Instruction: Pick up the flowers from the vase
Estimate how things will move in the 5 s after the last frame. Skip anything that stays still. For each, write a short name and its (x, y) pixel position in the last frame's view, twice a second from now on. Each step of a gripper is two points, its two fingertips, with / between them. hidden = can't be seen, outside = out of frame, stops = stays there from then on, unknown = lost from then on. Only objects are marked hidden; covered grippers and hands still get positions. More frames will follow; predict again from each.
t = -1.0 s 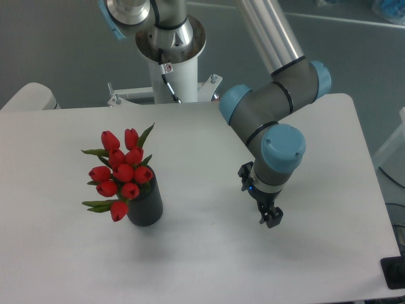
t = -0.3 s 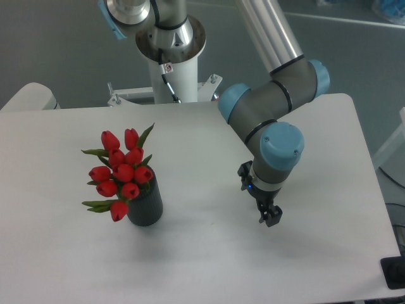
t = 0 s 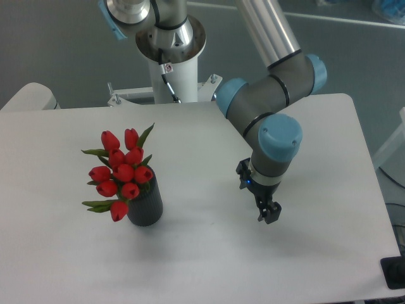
red tulip bouquet: (122, 175) (122, 175) (122, 175) (122, 175) (122, 175) (121, 175) (120, 174) (119, 172) (119, 170) (119, 165) (123, 150)
gripper: (263, 218)/(246, 188) (237, 207)/(218, 179) (212, 189)/(189, 162) (194, 187)/(168, 158) (175, 187)/(150, 158) (153, 187)/(130, 155) (139, 189)/(118, 156) (130, 194)/(111, 160) (118, 184)/(115, 178) (124, 180)/(120, 175) (119, 164)/(115, 159)

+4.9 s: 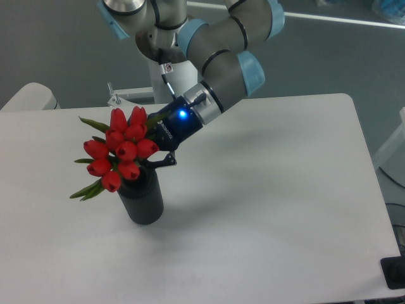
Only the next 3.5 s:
red tulip bouquet: (121, 153) (129, 140) (151, 130) (177, 117) (234, 142) (268, 176) (240, 212) (233, 222)
gripper: (120, 167)/(116, 162) (124, 158)/(119, 153) (139, 151)/(135, 145) (159, 141)/(155, 134) (218, 155)/(212, 149) (262, 187)/(261, 187) (245, 211)/(245, 211) (245, 215)/(245, 214)

